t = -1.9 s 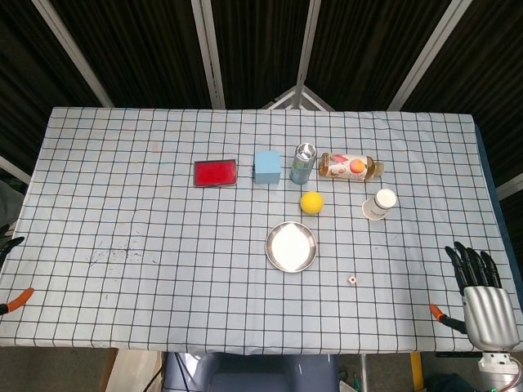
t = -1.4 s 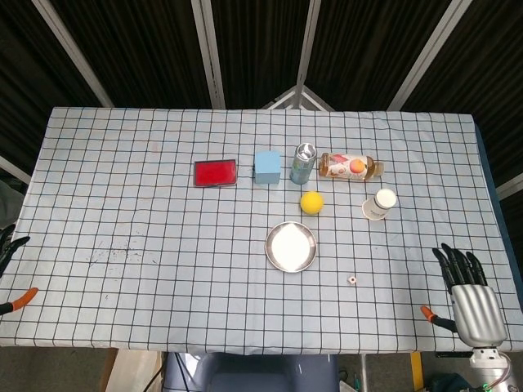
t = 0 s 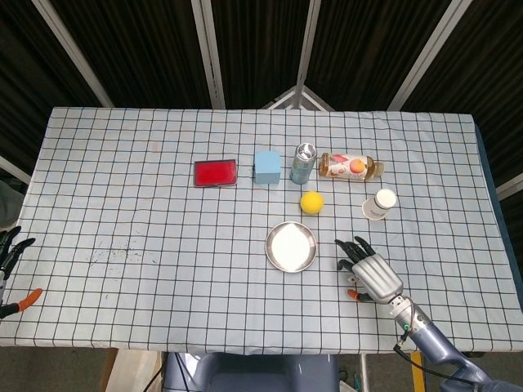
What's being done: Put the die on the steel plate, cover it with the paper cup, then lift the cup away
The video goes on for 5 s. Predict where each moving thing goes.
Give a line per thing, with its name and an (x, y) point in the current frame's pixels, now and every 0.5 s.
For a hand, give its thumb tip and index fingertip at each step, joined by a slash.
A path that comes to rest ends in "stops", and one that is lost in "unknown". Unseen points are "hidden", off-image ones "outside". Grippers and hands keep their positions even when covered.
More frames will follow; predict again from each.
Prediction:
small white die: (352, 280) (352, 280) (352, 280) (352, 280) (351, 280) (349, 281) (344, 278) (320, 264) (292, 248) stops
right robot hand: (349, 292)/(339, 269) (351, 288)/(342, 270) (353, 286)/(348, 272) (355, 285)/(351, 274) (354, 284)/(351, 276) (352, 284)/(349, 276) (346, 281)/(344, 273) (323, 267)/(320, 258) (296, 252)/(293, 243) (293, 253)/(289, 240) (298, 251)/(287, 224)

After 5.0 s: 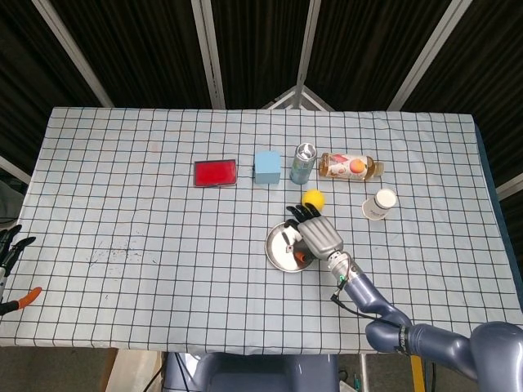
white paper cup: (379, 205) (379, 205) (379, 205) (379, 205) (379, 205) (379, 205) (379, 205) (367, 208) (335, 223) (314, 237) (301, 245)
left robot hand: (41, 288)/(35, 238) (42, 289)/(37, 239) (43, 289)/(38, 239) stops
right robot hand: (296, 253)/(285, 226) (322, 226)/(317, 186) (365, 212)/(366, 172) (376, 212)/(376, 176) (380, 211)/(380, 183) (382, 212)/(382, 188) (382, 210)/(382, 188) (370, 214)/(369, 192) (339, 230)/(335, 206) (318, 245)/(313, 221) (305, 252)/(300, 229)

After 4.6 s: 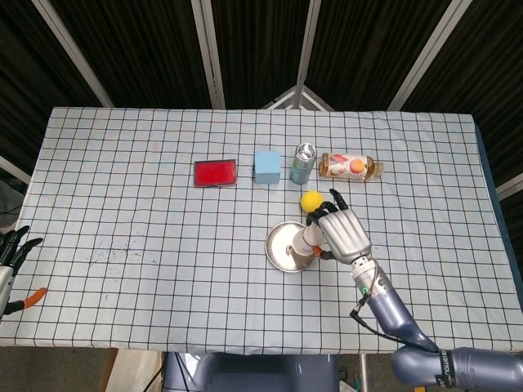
small white die: (289, 249) hidden hidden hidden hidden hidden hidden hidden hidden hidden (282, 257)
white paper cup: (310, 239) (297, 247) (292, 251) (280, 242) (283, 226) (292, 249) (287, 242) (285, 237) (291, 240) (280, 249) (310, 208)
round steel plate: (291, 247) (291, 247) (291, 247) (288, 246) (283, 239) (289, 246) (288, 249) (287, 250) (287, 244) (285, 248) (285, 248)
right robot hand: (314, 247)/(308, 224) (302, 253)/(297, 230) (294, 258)/(288, 236) (283, 249)/(277, 227) (286, 234)/(283, 212) (293, 256)/(288, 234) (287, 249)/(284, 233) (285, 243)/(285, 231) (293, 247)/(293, 236) (283, 257)/(285, 245) (313, 216)/(318, 207)

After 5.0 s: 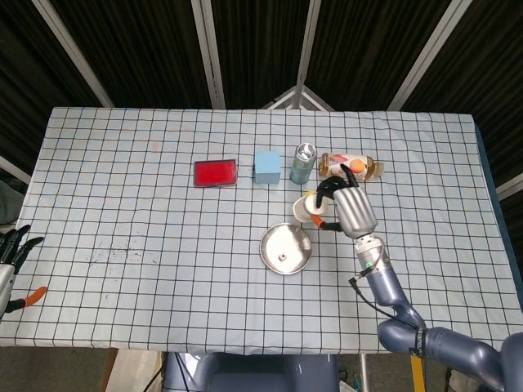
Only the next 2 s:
white paper cup: (310, 208) (341, 216) (363, 220) (368, 217) (368, 216)
right robot hand: (313, 216)/(318, 207) (344, 222)/(349, 214) (365, 225)/(370, 215) (371, 225)/(379, 197) (373, 229)/(385, 176)

